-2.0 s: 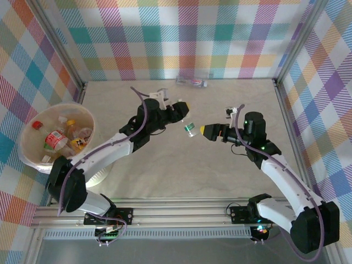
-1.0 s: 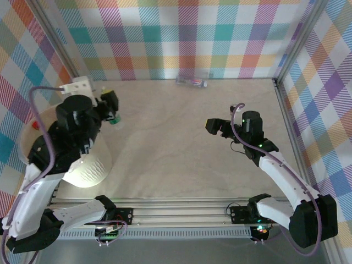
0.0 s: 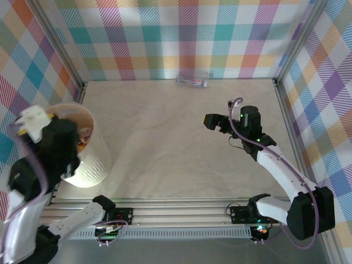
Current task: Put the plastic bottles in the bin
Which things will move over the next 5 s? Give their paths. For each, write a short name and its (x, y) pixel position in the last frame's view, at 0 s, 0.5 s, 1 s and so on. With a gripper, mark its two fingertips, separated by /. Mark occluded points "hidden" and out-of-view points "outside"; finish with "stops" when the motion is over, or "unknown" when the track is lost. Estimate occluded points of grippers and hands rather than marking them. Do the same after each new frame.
clear bottle with red and blue label: (191, 82) (191, 82) (191, 82) (191, 82) (191, 82) (191, 82) (191, 82) (190, 82) (188, 83) (187, 86) (188, 90)
robot's left gripper: (28, 127)/(46, 117) (25, 137)/(38, 126) (18, 143)/(38, 129) (27, 132)/(49, 112) (103, 101)/(118, 90) (135, 100)/(150, 93) (133, 106)/(149, 100) (133, 105)/(149, 102) (134, 107)/(151, 103) (135, 107)/(151, 104) (145, 110)/(161, 106)
robot's right gripper: (205, 117)/(219, 119) (205, 116)/(219, 118) (204, 118)/(218, 120) (203, 117)/(218, 119) (197, 104)/(213, 100) (197, 93)/(210, 82) (196, 90)/(205, 77) (196, 91)/(204, 79) (195, 93)/(201, 83) (193, 92)/(196, 87) (198, 102)/(201, 98)

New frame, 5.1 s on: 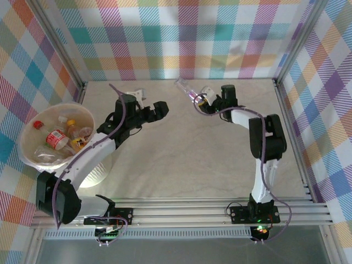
clear bottle with green label: (51, 155) (51, 155) (51, 155) (51, 155) (51, 155) (51, 155) hidden hidden (51, 156) (51, 156) (44, 158)
clear bottle with red and blue label: (189, 91) (186, 102) (182, 105) (177, 107) (155, 106) (106, 106) (68, 114) (67, 128) (68, 130) (69, 131) (63, 133)
robot's left gripper: (151, 110)/(167, 106) (171, 110)/(184, 104) (186, 104)/(193, 100) (181, 101)/(187, 99) (158, 99)/(165, 97) (98, 93)/(111, 91) (45, 112)/(60, 106) (50, 110)/(76, 99) (132, 94)/(151, 94) (131, 121)/(150, 123) (109, 138)/(128, 136)
robot's right gripper: (199, 104)/(202, 101) (196, 120)/(199, 118) (193, 127)/(195, 125) (193, 129)/(200, 119) (202, 118)/(217, 107) (204, 114)/(221, 107) (204, 114)/(221, 107) (207, 114)/(225, 108) (232, 118)/(253, 118) (234, 129)/(252, 130) (233, 127)/(252, 127)

